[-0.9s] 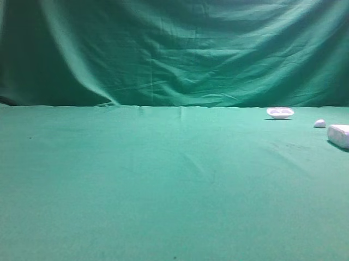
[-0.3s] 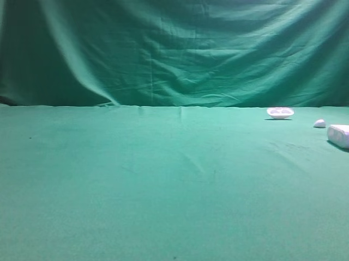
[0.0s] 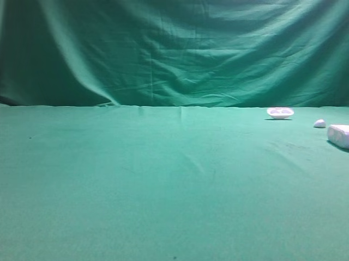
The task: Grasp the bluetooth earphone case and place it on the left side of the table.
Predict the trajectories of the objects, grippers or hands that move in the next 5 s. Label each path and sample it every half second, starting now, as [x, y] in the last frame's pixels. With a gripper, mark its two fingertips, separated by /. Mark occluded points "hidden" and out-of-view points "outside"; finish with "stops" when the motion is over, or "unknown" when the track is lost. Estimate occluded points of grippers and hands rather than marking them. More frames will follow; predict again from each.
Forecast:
white earphone case: [342, 136] [342, 136] [342, 136] [342, 136] [342, 136] [342, 136] [344, 136] [290, 77] [120, 60] [37, 115] [27, 132]
black robot gripper: outside outside outside outside [335, 113]/[348, 113] [329, 139]/[348, 139] [331, 144]/[348, 142] [270, 82]/[302, 76] [100, 62]/[136, 60] [16, 120]/[54, 114] [17, 61]/[46, 61]

